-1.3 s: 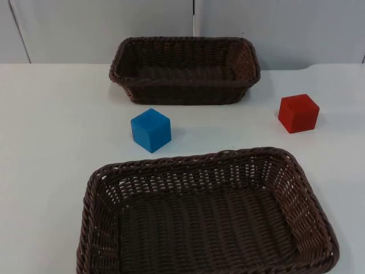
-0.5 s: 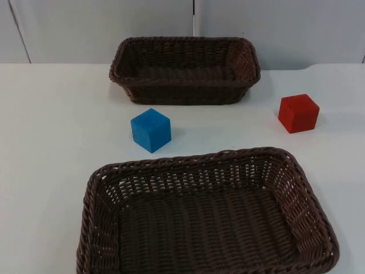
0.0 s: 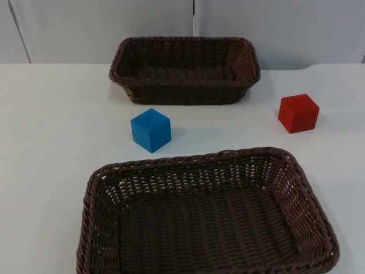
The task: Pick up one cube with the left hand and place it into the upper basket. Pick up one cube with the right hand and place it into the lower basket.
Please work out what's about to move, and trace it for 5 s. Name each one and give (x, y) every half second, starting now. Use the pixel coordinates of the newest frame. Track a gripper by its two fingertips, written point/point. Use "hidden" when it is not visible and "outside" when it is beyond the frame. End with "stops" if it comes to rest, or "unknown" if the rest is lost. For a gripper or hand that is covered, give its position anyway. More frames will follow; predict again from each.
blue cube: (151, 130) (151, 130) (151, 130) (151, 130) (151, 130) (151, 130) (151, 130) (151, 130) (151, 130) (150, 131) (149, 96)
robot's left gripper: outside outside outside/(2, 85) outside/(30, 21) (61, 45)/(114, 44) (96, 80)/(142, 87) (122, 96)/(163, 104) (133, 120)/(169, 133) (135, 131)/(170, 145) (141, 131)/(164, 140) (141, 103)/(162, 111)

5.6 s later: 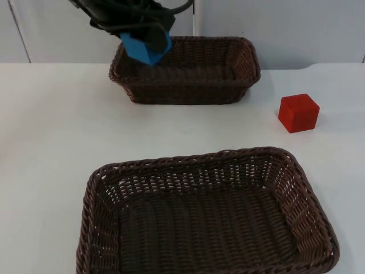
blue cube: (145, 42) (146, 42) (150, 36) (161, 32) (170, 42) (168, 52) (167, 62) (167, 64) stops
robot's left gripper: (138, 40)/(161, 46) (139, 39)/(162, 46) (139, 37)/(162, 43) (159, 28)/(181, 33) (168, 46)/(188, 49) (165, 60)/(184, 62) (156, 60)/(175, 61) (156, 64)/(175, 65) (152, 65)/(182, 66) outside outside

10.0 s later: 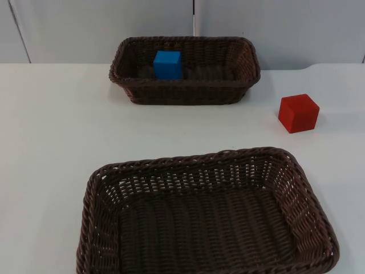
robot's right gripper: outside outside outside outside outside outside (357, 94)/outside (305, 109)/(352, 103) (283, 108)/(323, 99) (274, 114)/(313, 106) (278, 116)/(312, 110)

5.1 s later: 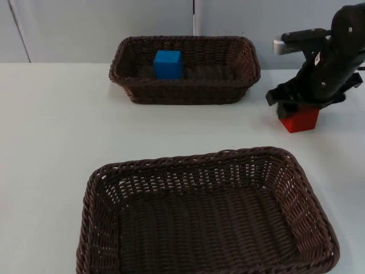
red cube: (299, 113) (309, 88) (328, 40) (318, 23) (253, 46) (204, 89) (195, 172) (186, 187) (179, 197) (171, 207) (171, 218)
robot's right gripper: (284, 115)/(306, 111) (296, 80)/(319, 76) (311, 40)/(337, 36) (293, 14)/(320, 8) (226, 52)/(251, 41) (182, 108)/(206, 90) (174, 184)/(196, 159) (168, 198)/(190, 174) (155, 188)/(178, 165) (152, 217)/(173, 193) (153, 233)/(174, 210)

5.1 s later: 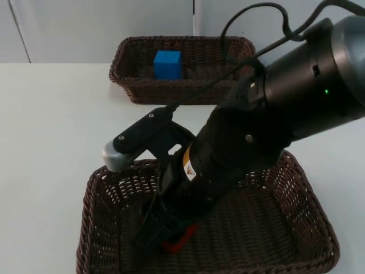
robot's right gripper: (153, 233)/(174, 210) (145, 226)/(179, 193) (132, 88)/(179, 62) (147, 28)/(200, 7) (198, 49)/(247, 23) (283, 55)/(326, 24) outside outside outside outside outside

